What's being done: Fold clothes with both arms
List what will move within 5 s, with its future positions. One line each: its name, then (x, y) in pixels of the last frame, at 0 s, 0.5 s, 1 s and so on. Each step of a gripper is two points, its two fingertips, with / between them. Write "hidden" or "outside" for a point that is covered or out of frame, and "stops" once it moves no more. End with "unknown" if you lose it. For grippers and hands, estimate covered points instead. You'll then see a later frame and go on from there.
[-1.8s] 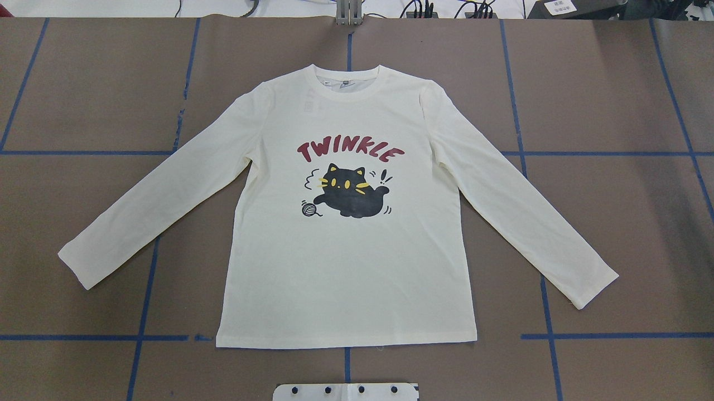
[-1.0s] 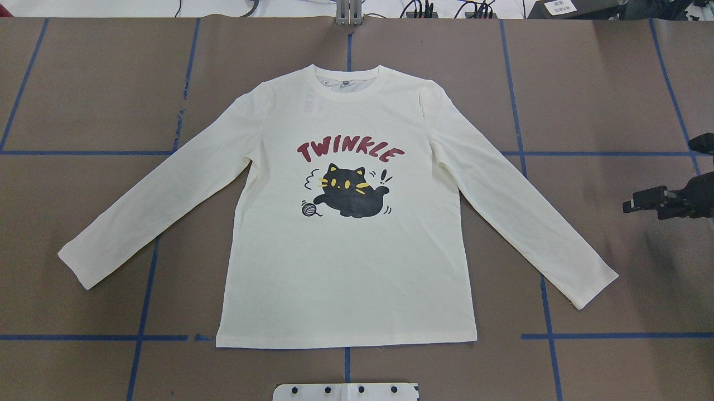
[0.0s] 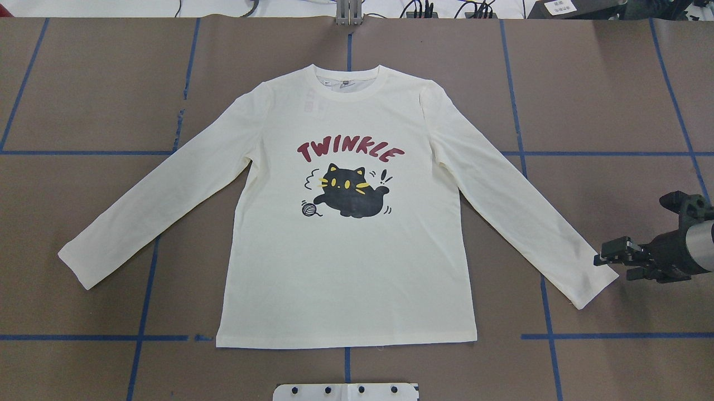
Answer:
white long-sleeve shirt: (344, 212) (344, 212) (344, 212) (344, 212) (339, 209) (327, 207) (321, 209) stops
robot's left gripper: outside outside outside outside outside outside outside outside outside (13, 185)/(49, 184) (47, 232)/(82, 228)
robot's right gripper: (594, 261)/(625, 274) (599, 267)/(626, 279) (606, 275)/(613, 278) (601, 268)/(602, 269) (530, 193)/(530, 193) (400, 112)/(400, 113) (273, 120)/(273, 120) (219, 156)/(230, 159) (200, 129)/(243, 141) (288, 102)/(330, 118) (344, 112)/(383, 129)

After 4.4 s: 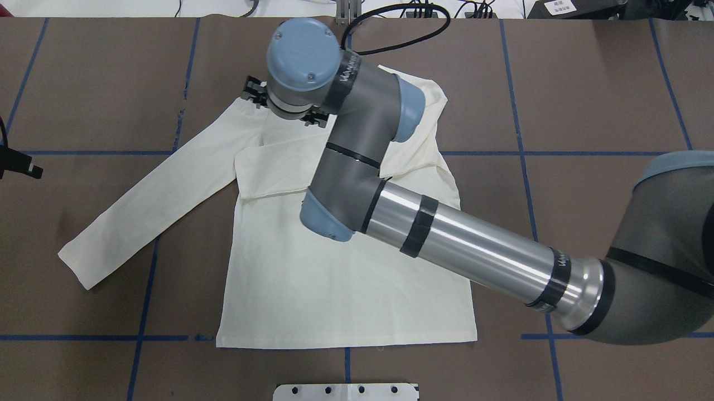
white long-sleeve shirt: (321, 211) (321, 211) (321, 211) (321, 211) (321, 211) (321, 211) (321, 211) (332, 209) (343, 209) stops
robot's left gripper: (4, 176)/(40, 176) (42, 221)/(77, 218) (44, 255)/(78, 252) (48, 254)/(80, 252) (58, 252)/(85, 251) (75, 255)/(83, 255) (89, 254)/(90, 254) (169, 183)/(170, 183) (305, 82)/(306, 81) (442, 114)/(443, 113) (441, 158)/(443, 157)
robot's right gripper: (265, 104)/(308, 120) (340, 111)/(379, 128) (347, 113)/(387, 130) (360, 120)/(399, 136) (371, 123)/(409, 139) (373, 124)/(410, 140) (382, 126)/(419, 141) (437, 120)/(475, 131) (520, 114)/(560, 121) (539, 109)/(580, 116) (541, 106)/(581, 113)

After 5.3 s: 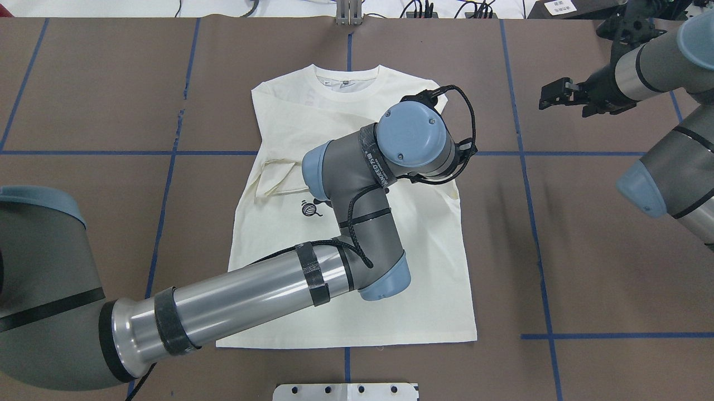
robot's left gripper: (447, 167)/(448, 166) (438, 184)/(440, 183) (414, 193)/(437, 185) (344, 166)/(371, 161) (290, 135)/(317, 131) (277, 129)/(304, 125) (270, 133)/(297, 128) stops
robot's right gripper: (541, 106)/(580, 113) (541, 107)/(580, 115) (534, 103)/(573, 111) (479, 135)/(516, 150) (447, 200)/(483, 221) (430, 261)/(464, 287) (433, 302)/(467, 327) (444, 321)/(474, 341) (456, 325)/(477, 339) (469, 333)/(469, 334) (467, 334)/(468, 335)

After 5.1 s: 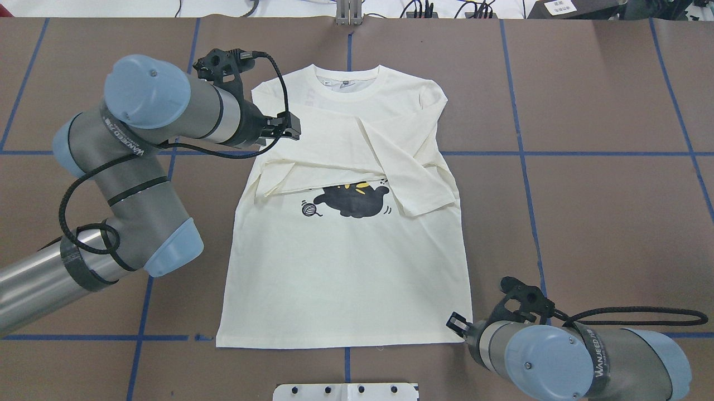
white long-sleeve shirt: (347, 212) (347, 212) (347, 212) (347, 212) (347, 212) (347, 212) (346, 213) (346, 216) (347, 220) (356, 224) (357, 201)
robot's left gripper: (267, 141)/(297, 135) (236, 219)/(266, 211) (222, 291)/(252, 279) (205, 326)/(236, 311) (210, 339)/(241, 324) (215, 344)/(238, 332) (214, 349)/(236, 337) (225, 344)/(227, 343) (231, 347)/(233, 346) (239, 362)/(241, 360) (255, 278)/(257, 277)
robot's right gripper: (466, 334)/(467, 335) (464, 332)/(465, 332) (463, 328)/(464, 329) (463, 330)/(464, 330) (463, 330)/(464, 331) (463, 331)/(464, 332) (462, 331)/(463, 332) (462, 331)/(463, 332) (468, 338)/(469, 339) (493, 358)/(494, 359) (496, 284)/(498, 285)

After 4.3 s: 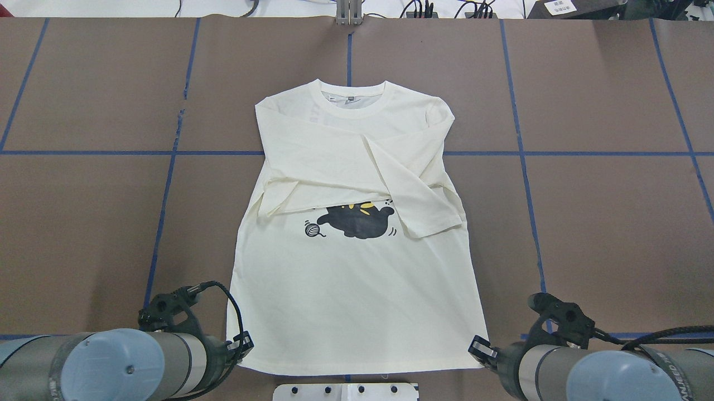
white long-sleeve shirt: (356, 235) (357, 212) (358, 189) (356, 171) (354, 164) (355, 163) (355, 163) (355, 163) (355, 163) (355, 163) (362, 168)
robot's left gripper: (236, 355)/(238, 354) (244, 345)/(246, 344) (253, 217)/(255, 216) (243, 140)/(244, 140) (245, 125)/(246, 124) (250, 124)/(252, 123) (248, 123)/(261, 118) (247, 112)/(263, 107) (244, 112)/(260, 107) stops
robot's right gripper: (482, 357)/(483, 357) (500, 329)/(501, 329) (483, 225)/(484, 226) (471, 142)/(472, 142) (459, 117)/(460, 117) (458, 115)/(458, 115) (451, 111)/(457, 114) (447, 128)/(480, 146) (445, 193)/(479, 216) (448, 206)/(478, 228) (458, 214)/(464, 218)

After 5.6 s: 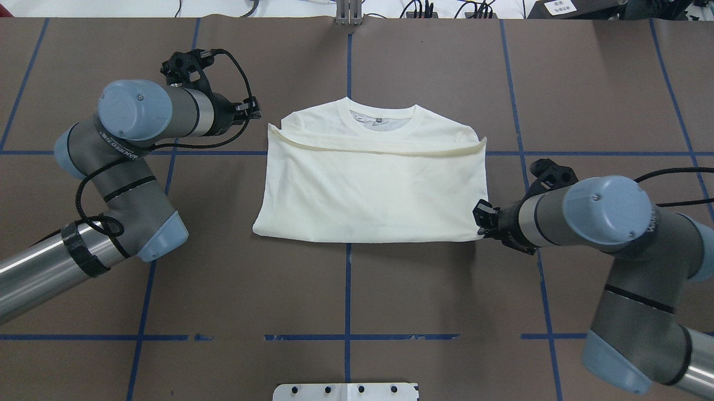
white long-sleeve shirt: (375, 177) (417, 245) (431, 275) (431, 275) (431, 275) (431, 275) (431, 275) (415, 261) (376, 227) (356, 209) (354, 207)
robot's left gripper: (242, 118)/(259, 113) (255, 124)/(272, 118) (278, 155)/(295, 147) (289, 215)/(308, 204) (292, 248)/(313, 234) (289, 265)/(310, 250) (292, 268)/(307, 257) (286, 232)/(287, 232) (269, 139)/(270, 138) (300, 95)/(302, 94) (293, 101)/(305, 96)
robot's right gripper: (480, 232)/(482, 233) (493, 336)/(496, 337) (483, 383)/(496, 389) (483, 225)/(520, 257) (491, 172)/(526, 202) (491, 167)/(526, 197) (487, 164)/(522, 194) (485, 163)/(519, 193) (477, 161)/(511, 191) (442, 170)/(478, 198) (402, 229)/(443, 244)

